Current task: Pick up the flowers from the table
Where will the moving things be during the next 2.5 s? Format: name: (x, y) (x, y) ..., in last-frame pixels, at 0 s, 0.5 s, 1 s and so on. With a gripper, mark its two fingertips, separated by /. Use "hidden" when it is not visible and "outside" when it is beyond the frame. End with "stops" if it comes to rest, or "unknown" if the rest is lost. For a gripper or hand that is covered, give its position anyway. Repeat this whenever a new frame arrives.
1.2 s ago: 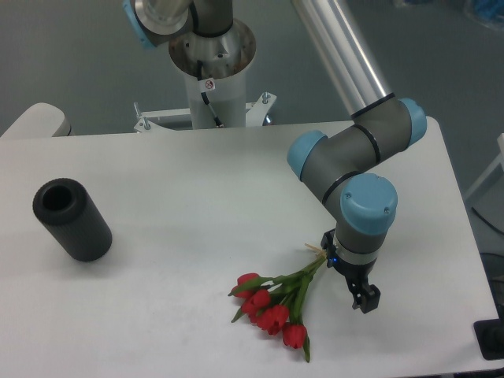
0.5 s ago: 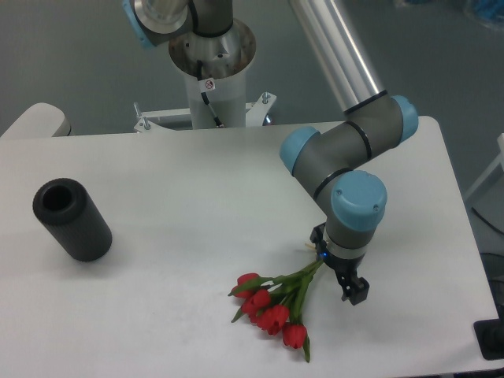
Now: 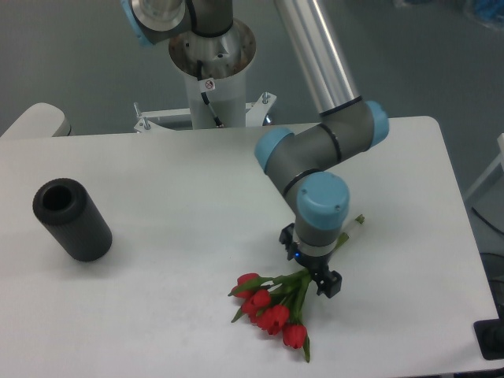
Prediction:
bunch of red tulips: (291, 291) (291, 289) (296, 291) (308, 294) (327, 298) (340, 302)
gripper: (319, 289)/(292, 258) (306, 290)/(278, 262) (296, 283)/(296, 283) (315, 286)/(315, 286) (334, 291)/(334, 291) (349, 293)/(349, 293)

